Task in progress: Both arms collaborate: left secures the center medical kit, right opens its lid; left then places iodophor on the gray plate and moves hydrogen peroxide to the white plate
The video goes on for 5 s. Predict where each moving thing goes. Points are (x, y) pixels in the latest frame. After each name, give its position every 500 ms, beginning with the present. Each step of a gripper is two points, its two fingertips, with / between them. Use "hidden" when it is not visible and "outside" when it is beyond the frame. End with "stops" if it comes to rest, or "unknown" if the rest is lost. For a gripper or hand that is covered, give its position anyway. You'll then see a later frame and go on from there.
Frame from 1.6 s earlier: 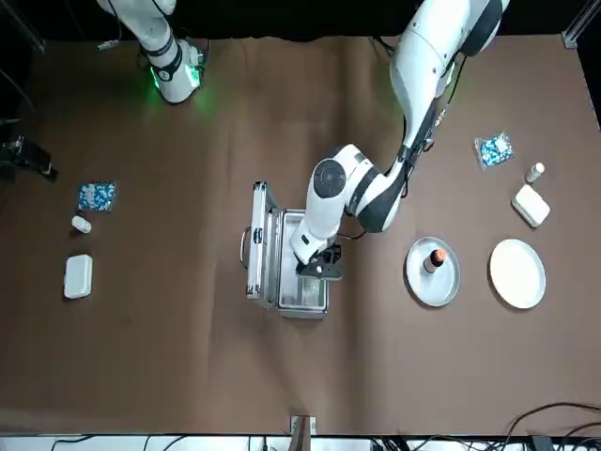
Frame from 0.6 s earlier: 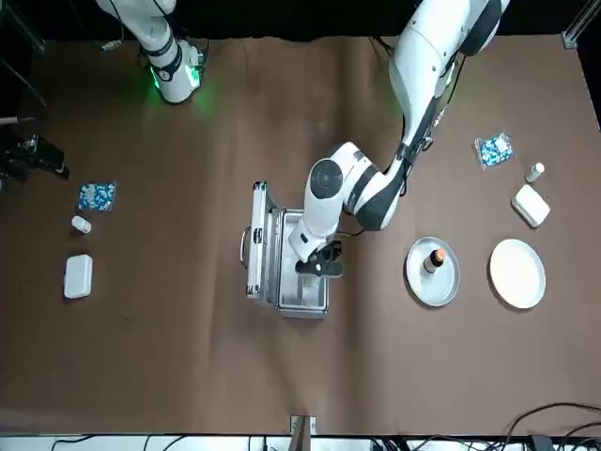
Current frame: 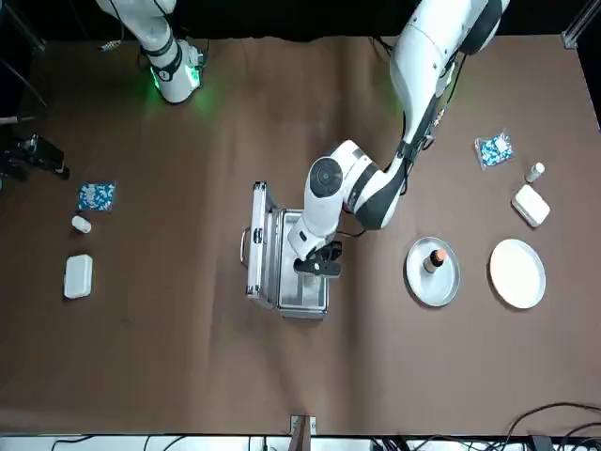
white bottle with green label: hidden hidden hidden hidden (310, 275) (311, 276) (312, 277) (320, 278) (350, 280) (379, 281) (420, 283)
right gripper: (302, 270)/(317, 272) (303, 270)/(317, 272) (304, 270)/(316, 272) (304, 269)/(316, 271) (304, 269)/(316, 271) (305, 268)/(316, 270) (307, 267)/(317, 270) (314, 267)/(324, 270) (343, 267)/(350, 273) (371, 267)/(377, 276) (416, 266)/(416, 276)

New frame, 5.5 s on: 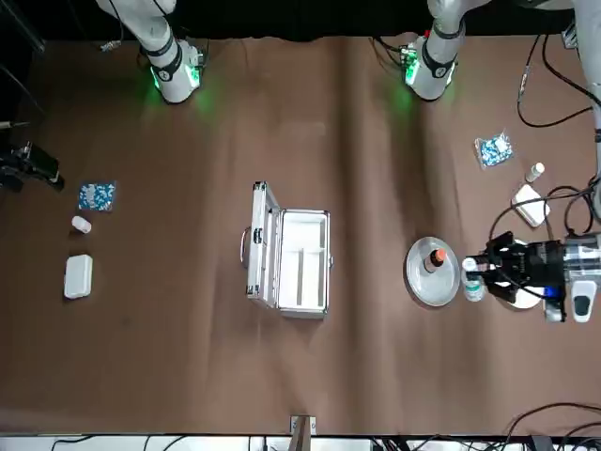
white bottle with green label: (472, 280) (498, 282) (512, 275) (516, 270) (517, 268) (519, 268) (521, 268) (521, 269) (521, 269) (521, 269) hidden
left gripper: (58, 189)/(62, 181) (59, 187)/(63, 180) (58, 185)/(62, 177) (58, 181)/(62, 173) (57, 179)/(61, 172) (56, 180)/(60, 173) (56, 181)/(59, 174) (55, 184)/(59, 176) (47, 191)/(52, 184) (40, 195)/(45, 187) (40, 194)/(44, 187)
right gripper: (469, 260)/(468, 274) (499, 266)/(499, 282) (515, 262)/(518, 278) (518, 259)/(521, 275) (517, 258)/(522, 272) (521, 257)/(527, 271) (524, 255)/(531, 272) (525, 252)/(538, 281) (527, 249)/(541, 287) (509, 256)/(511, 294) (492, 263)/(486, 296)

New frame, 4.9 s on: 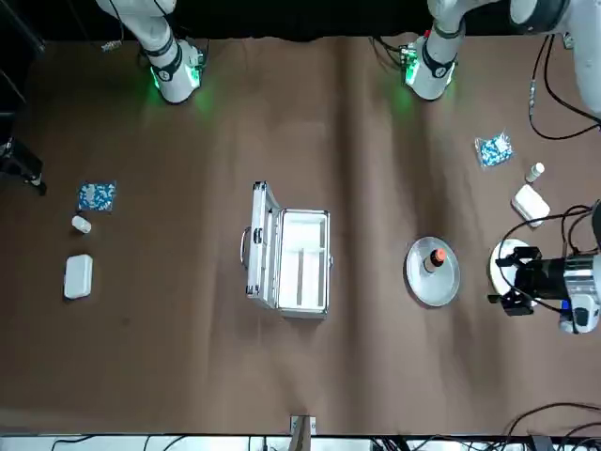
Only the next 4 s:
right gripper: (496, 262)/(489, 298) (466, 265)/(462, 287) (446, 262)/(446, 274) (443, 250)/(447, 260) (449, 237)/(452, 248) (455, 227)/(458, 238) (462, 216)/(465, 227) (472, 201)/(474, 213) (482, 186)/(484, 199)

